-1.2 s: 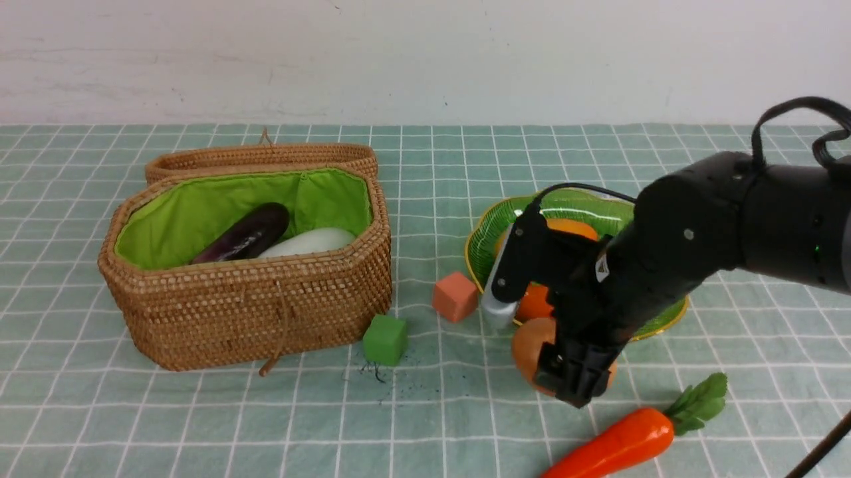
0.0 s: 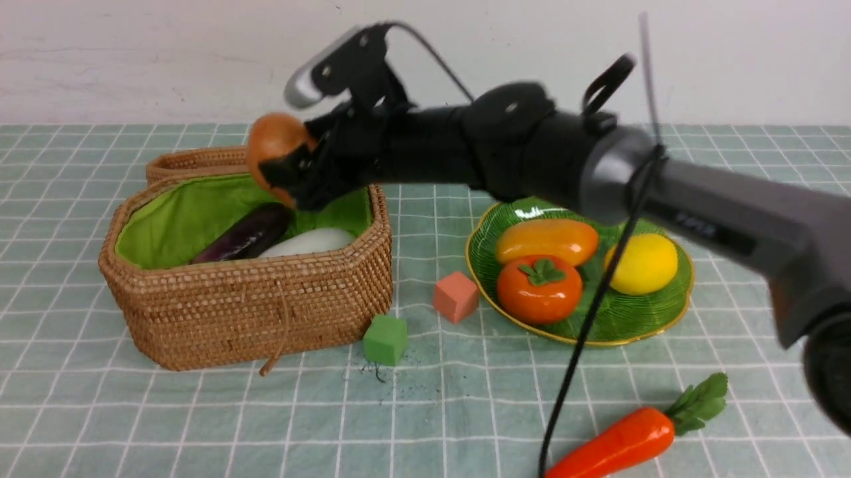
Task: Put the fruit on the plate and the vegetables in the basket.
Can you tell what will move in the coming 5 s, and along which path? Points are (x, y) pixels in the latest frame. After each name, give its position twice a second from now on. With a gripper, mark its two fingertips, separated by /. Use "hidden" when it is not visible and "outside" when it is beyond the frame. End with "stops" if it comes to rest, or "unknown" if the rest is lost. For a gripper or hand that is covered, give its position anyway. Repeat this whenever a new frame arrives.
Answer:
brown potato: (285, 158) (278, 231) (271, 247) stops
orange carrot with green leaves: (634, 436) (634, 436) (634, 436) (634, 436) (634, 447) (513, 319) (352, 192) (288, 189) (275, 215) stops
robot's right gripper: (266, 171)/(306, 135) (258, 171)/(303, 126) (446, 268)/(447, 208) (635, 420)/(619, 356) outside/(602, 426) (541, 395)/(535, 359) (270, 137)/(284, 106) (272, 167)/(294, 138) (407, 173)/(428, 116) (707, 155)/(707, 155) (763, 431)/(763, 431)

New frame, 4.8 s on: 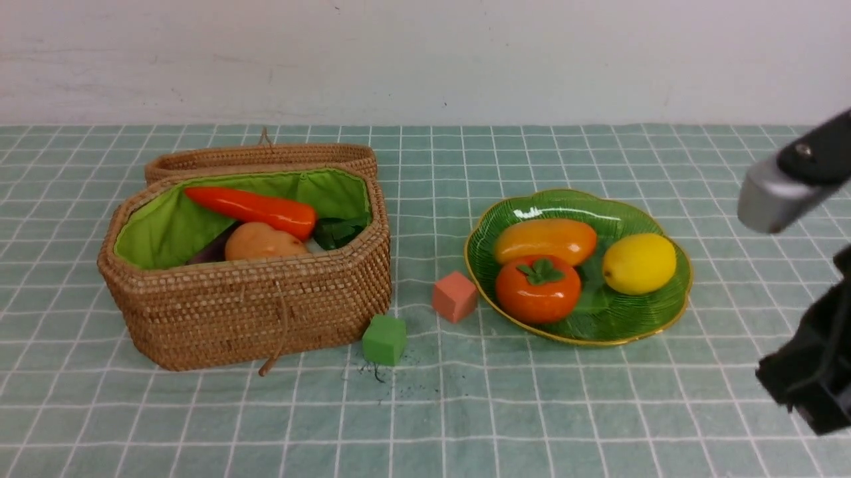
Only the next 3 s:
robot's right gripper: (771, 384)/(771, 384) (765, 432)/(765, 432) outside outside stops

